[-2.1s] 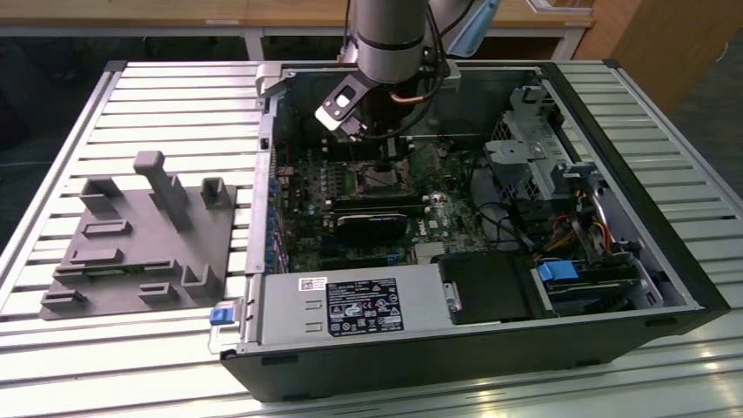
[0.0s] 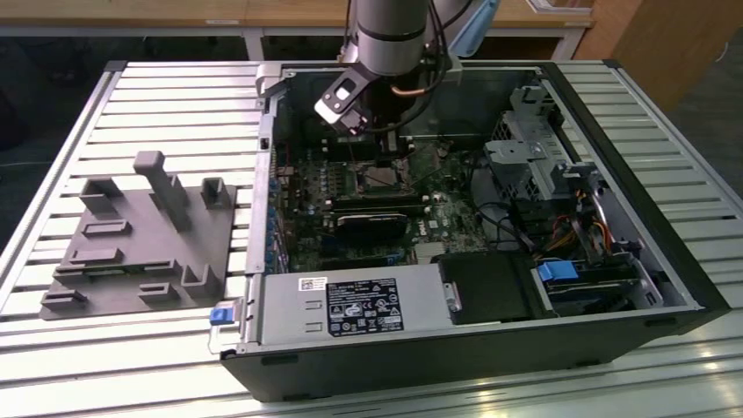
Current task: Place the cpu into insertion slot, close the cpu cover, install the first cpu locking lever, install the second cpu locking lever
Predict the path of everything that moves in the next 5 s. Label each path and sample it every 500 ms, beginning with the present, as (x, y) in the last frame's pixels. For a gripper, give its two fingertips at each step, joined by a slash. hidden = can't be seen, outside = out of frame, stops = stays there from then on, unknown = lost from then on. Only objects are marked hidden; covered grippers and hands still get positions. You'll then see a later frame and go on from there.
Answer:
gripper: (384, 172)/(384, 172) (384, 171)/(384, 171) (384, 168)/(384, 168) (385, 164)/(385, 164) (385, 160)/(385, 160) (385, 161)/(385, 160) (386, 162)/(386, 162) (394, 162)/(394, 161) (396, 159)/(396, 159) (401, 157)/(401, 157) (409, 157)/(409, 156)

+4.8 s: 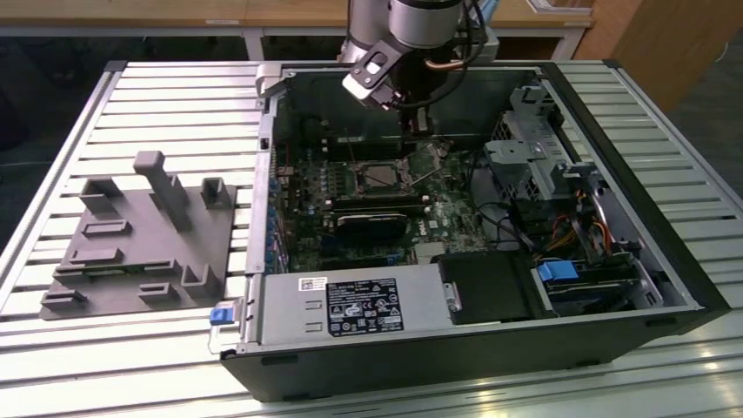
gripper: (407, 157)/(407, 157) (409, 157)/(409, 156) (411, 157)/(411, 156) (414, 156)/(413, 156) (416, 156)/(416, 156) (420, 156)/(420, 156) (424, 156)/(423, 155) (425, 155)/(425, 155) stops

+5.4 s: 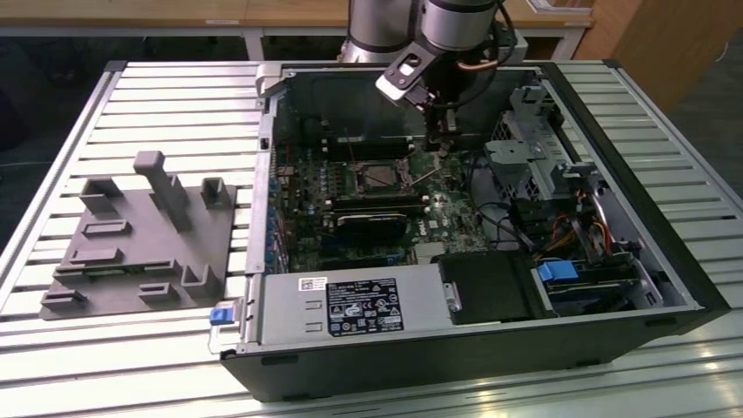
gripper: (432, 156)/(432, 155) (433, 156)/(433, 155) (437, 156)/(437, 155) (437, 156)/(437, 155) (440, 156)/(440, 156) (442, 156)/(442, 156) stops

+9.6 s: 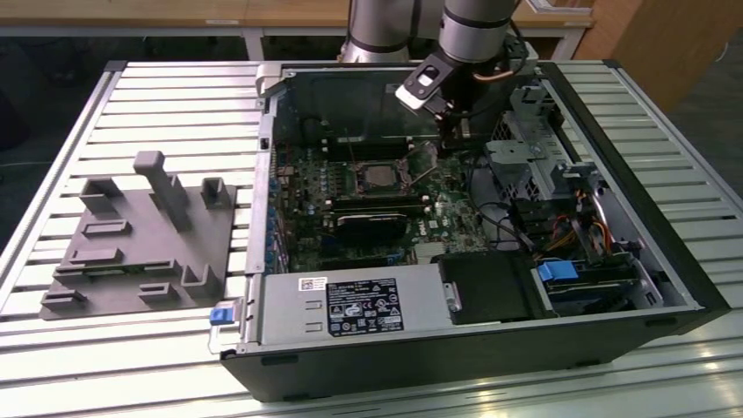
gripper: (444, 160)/(444, 160) (440, 160)/(440, 160) (438, 160)/(438, 160) (437, 160)/(437, 160) (436, 160)/(436, 160) (434, 160)/(434, 160) (432, 160)/(432, 160) stops

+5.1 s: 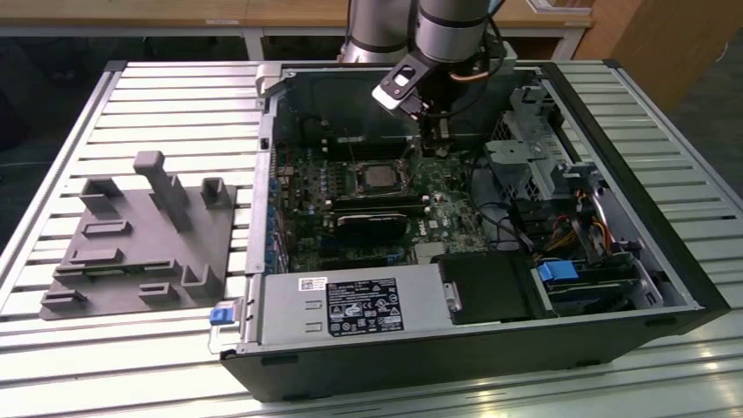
metal CPU socket cover: (410, 158) (409, 158) (409, 158) (408, 157) (407, 157) (406, 157) (405, 157) (404, 157) (399, 161) (392, 167) (385, 172)
gripper: (426, 161)/(426, 161) (425, 161)/(425, 161) (424, 161)/(424, 161) (423, 161)/(423, 161) (422, 161)/(422, 161) (420, 161)/(420, 161) (420, 161)/(420, 161) (419, 161)/(419, 161) (417, 162)/(416, 161) stops

